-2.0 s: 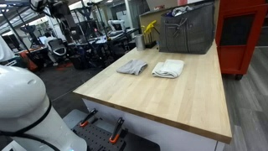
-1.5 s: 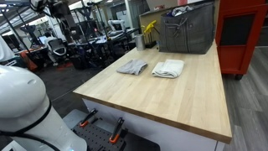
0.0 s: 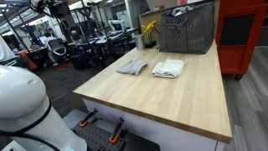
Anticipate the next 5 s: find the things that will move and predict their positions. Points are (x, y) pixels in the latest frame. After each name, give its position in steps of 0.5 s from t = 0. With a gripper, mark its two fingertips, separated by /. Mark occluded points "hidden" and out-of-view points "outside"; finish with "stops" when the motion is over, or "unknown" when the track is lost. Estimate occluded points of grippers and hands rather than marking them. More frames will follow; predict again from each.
gripper: (76, 40)/(70, 42) (80, 39)/(74, 41) (88, 35)/(82, 37) (104, 31)/(98, 33) (117, 29)/(110, 32) (118, 32)/(109, 35) (117, 32)/(108, 34) (121, 34)/(112, 36) (131, 44)/(122, 43) (136, 49)/(128, 47) (140, 53)/(132, 50)

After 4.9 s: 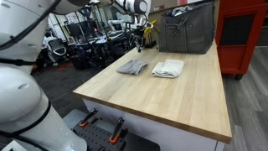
grey cloth: (133, 67) (133, 67) (133, 67) (133, 67) (133, 67) (132, 66) (132, 67) (131, 68) (130, 71) (127, 75) (124, 78)
gripper: (139, 52)/(132, 49) (143, 56)/(136, 53) (145, 59)/(139, 56) (143, 62)/(139, 60) (142, 60)/(142, 60) (141, 55)/(141, 55) (137, 59)/(137, 59) (130, 63)/(130, 63) (119, 76)/(119, 75) (113, 86)/(112, 86) (109, 90)/(109, 90)

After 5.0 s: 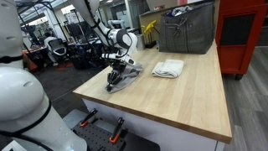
grey cloth: (124, 78) (122, 78) (122, 78) (122, 78) (122, 78) (122, 78) (122, 78) (123, 77) (124, 75) (125, 72) (126, 67)
gripper: (109, 90)/(109, 90) (107, 86)/(106, 84) (116, 72)/(113, 66) (125, 57)/(121, 53) (132, 54)/(127, 53) (133, 56)/(127, 55) (130, 60)/(125, 59) (132, 66)/(128, 64) (132, 65)/(131, 64) (131, 59)/(131, 59) (129, 50)/(129, 50)

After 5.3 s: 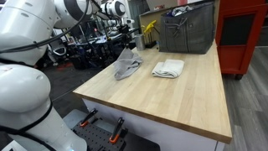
grey cloth: (127, 64) (127, 68) (127, 68) (127, 68) (127, 68) (127, 68) (126, 68) (126, 68) (119, 72) (108, 77) (102, 81)
gripper: (127, 48)/(127, 48) (127, 46)/(124, 44) (132, 51)/(129, 47) (131, 60)/(129, 55) (126, 66)/(126, 63) (128, 62)/(128, 62) (126, 59)/(126, 58) (118, 65)/(118, 65) (106, 72)/(107, 72) (86, 67)/(86, 67) (77, 63)/(77, 60)

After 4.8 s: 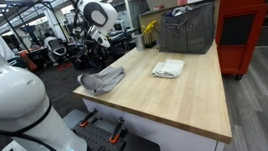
grey cloth: (102, 81) (101, 81) (101, 81) (101, 81) (102, 81) (102, 81) (102, 81) (102, 81) (102, 81) (104, 81) (114, 78)
gripper: (78, 64)/(78, 62) (88, 64)/(87, 58) (113, 64)/(113, 59) (116, 69)/(116, 68) (119, 75)/(120, 75) (125, 74)/(125, 74) (131, 69)/(131, 68) (120, 72)/(120, 72) (120, 75)/(120, 75) (122, 75)/(122, 75) (131, 72)/(131, 72)

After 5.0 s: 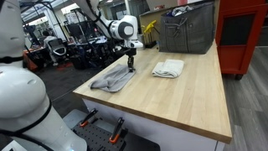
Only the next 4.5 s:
grey cloth: (114, 78) (126, 75) (129, 75) stops
gripper: (131, 72)/(131, 72) (143, 70)/(143, 69) (147, 69)/(147, 69) (146, 70)/(146, 69) (138, 71)/(138, 68) (130, 69)/(129, 65) (132, 72)/(127, 68) (139, 69)/(133, 66) (141, 66)/(134, 63) (143, 67)/(135, 64)

